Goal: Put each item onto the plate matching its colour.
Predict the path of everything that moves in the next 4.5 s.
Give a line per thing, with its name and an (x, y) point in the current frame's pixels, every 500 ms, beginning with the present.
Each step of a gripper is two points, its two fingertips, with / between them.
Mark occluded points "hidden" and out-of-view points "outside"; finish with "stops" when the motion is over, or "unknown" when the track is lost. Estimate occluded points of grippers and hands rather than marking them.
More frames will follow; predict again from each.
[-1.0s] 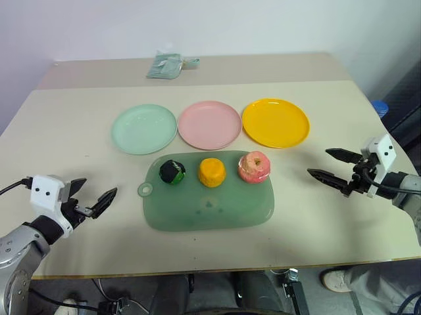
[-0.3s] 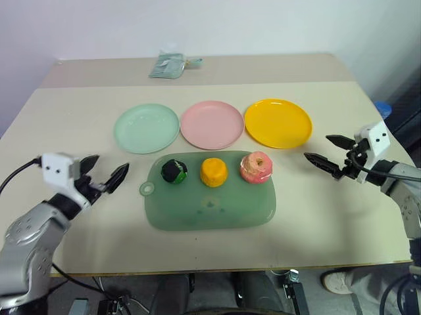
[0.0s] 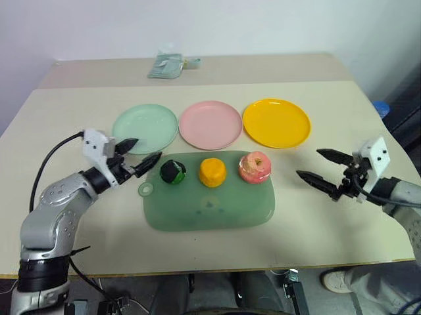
green and black ball: (172, 172) (172, 172) (147, 133) (139, 135) stops
yellow rounded lump: (212, 172) (212, 172) (212, 172) (212, 172) (212, 172) (210, 171) (246, 144) (278, 123) stops
pink apple: (254, 167) (254, 167) (254, 167) (254, 167) (254, 167) (254, 167) (254, 167) (254, 167) (251, 167) (209, 121)
left gripper: (139, 139)/(162, 152) (176, 159)/(192, 183) (145, 124)/(160, 135) (118, 109)/(144, 117) (138, 171)/(156, 195) (147, 168)/(166, 192) (158, 175)/(176, 201) (164, 181)/(182, 209) (171, 176)/(187, 203) (134, 167)/(159, 184)
right gripper: (316, 150)/(295, 171) (281, 187)/(268, 218) (276, 175)/(262, 205) (237, 148)/(222, 180) (214, 154)/(198, 178) (210, 157)/(199, 179) (246, 122)/(230, 138) (273, 93)/(251, 112) (253, 152)/(243, 173) (212, 109)/(199, 123)

